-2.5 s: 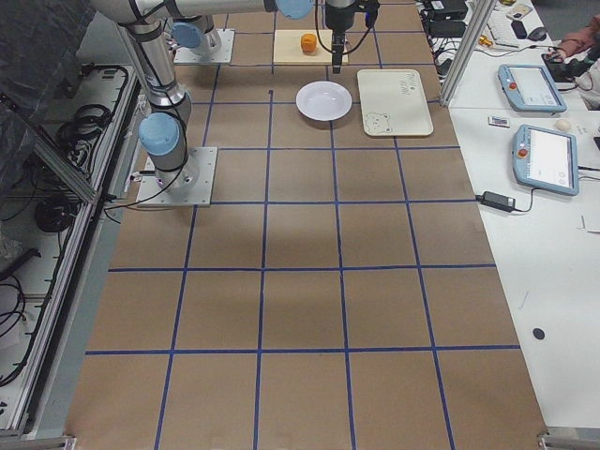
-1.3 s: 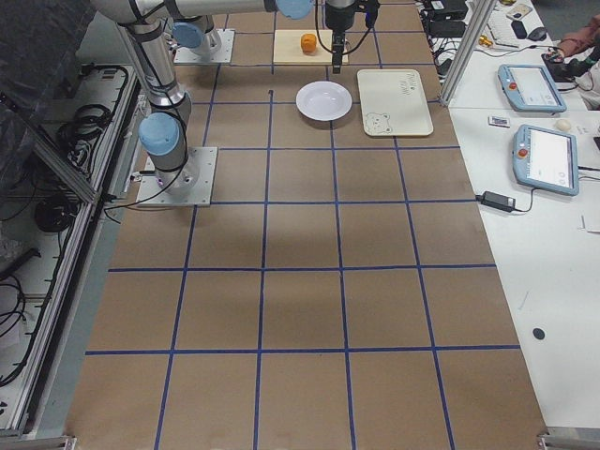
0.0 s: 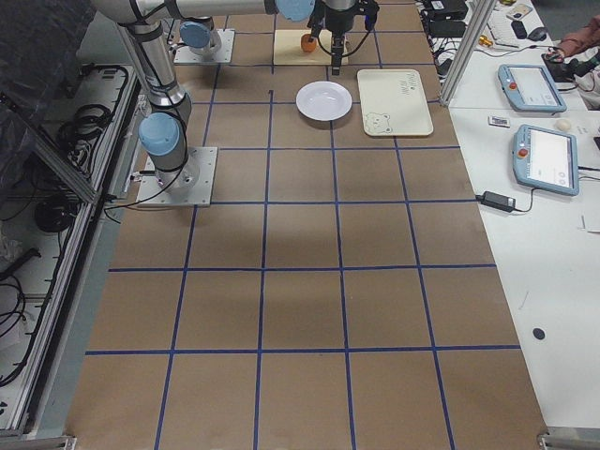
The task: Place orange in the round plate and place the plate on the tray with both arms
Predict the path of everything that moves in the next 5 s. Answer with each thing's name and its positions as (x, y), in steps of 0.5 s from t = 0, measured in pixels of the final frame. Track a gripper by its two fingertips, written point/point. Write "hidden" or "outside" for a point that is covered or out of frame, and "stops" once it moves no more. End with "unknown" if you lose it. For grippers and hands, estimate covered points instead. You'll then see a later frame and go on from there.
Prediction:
orange: (308, 43) (308, 43) (314, 40) (319, 48) (323, 77) (325, 96) (326, 103) stops
left gripper: (311, 43)/(311, 34) (310, 49)/(310, 40) (316, 47)/(316, 37) (322, 53)/(321, 44) (326, 81)/(325, 72) (326, 96)/(326, 88) (327, 77)/(327, 68) (327, 46)/(327, 37) outside outside outside
right gripper: (336, 75)/(336, 64) (335, 76)/(335, 65) (335, 77)/(335, 65) (335, 77)/(335, 66) (335, 77)/(335, 66) (335, 77)/(335, 66) (337, 74)/(337, 63) (340, 72)/(340, 61) (342, 77)/(342, 67) (335, 84)/(334, 82) (329, 90)/(327, 98)

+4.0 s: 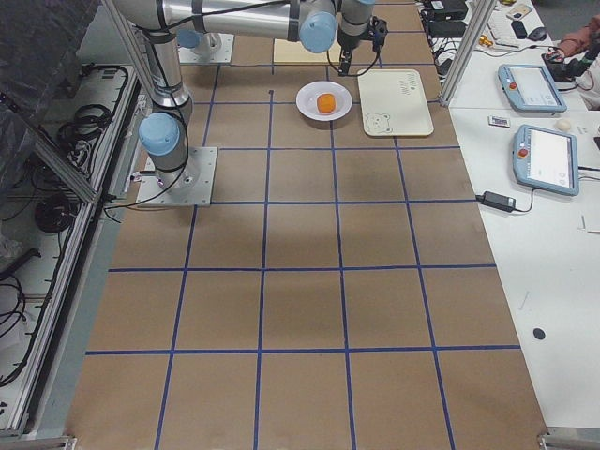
orange: (326, 103) (326, 103) (326, 103) (326, 103) (326, 103) (326, 103) (326, 103) (326, 103) (326, 103) (327, 100) (328, 86)
right gripper: (342, 76)/(342, 66) (336, 83)/(335, 81) (330, 90)/(327, 97) (324, 95)/(322, 107) (321, 99)/(319, 111) (320, 100)/(318, 112) (319, 101)/(318, 113) (319, 103)/(318, 114) (318, 104)/(318, 113) (321, 101)/(320, 107) (326, 92)/(325, 97)

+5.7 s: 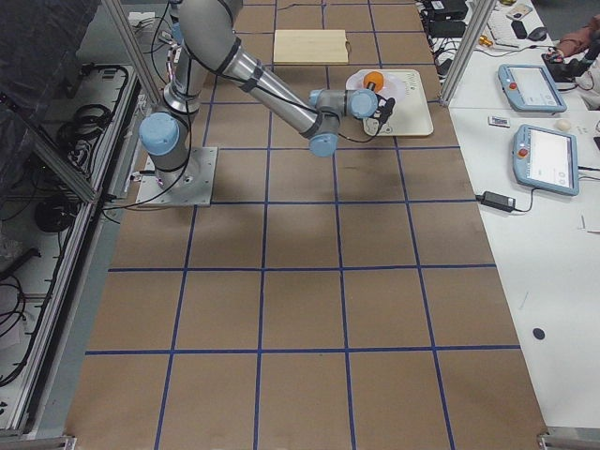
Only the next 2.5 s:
orange: (373, 81) (382, 81) (391, 82) (390, 85) hidden hidden
white round plate: (375, 89) (383, 91) (392, 93) stops
right gripper: (371, 86)/(369, 92) (382, 87)/(380, 93) (393, 89)/(391, 94) (396, 89)/(393, 97) (393, 100)/(390, 102) (388, 118)/(387, 109)

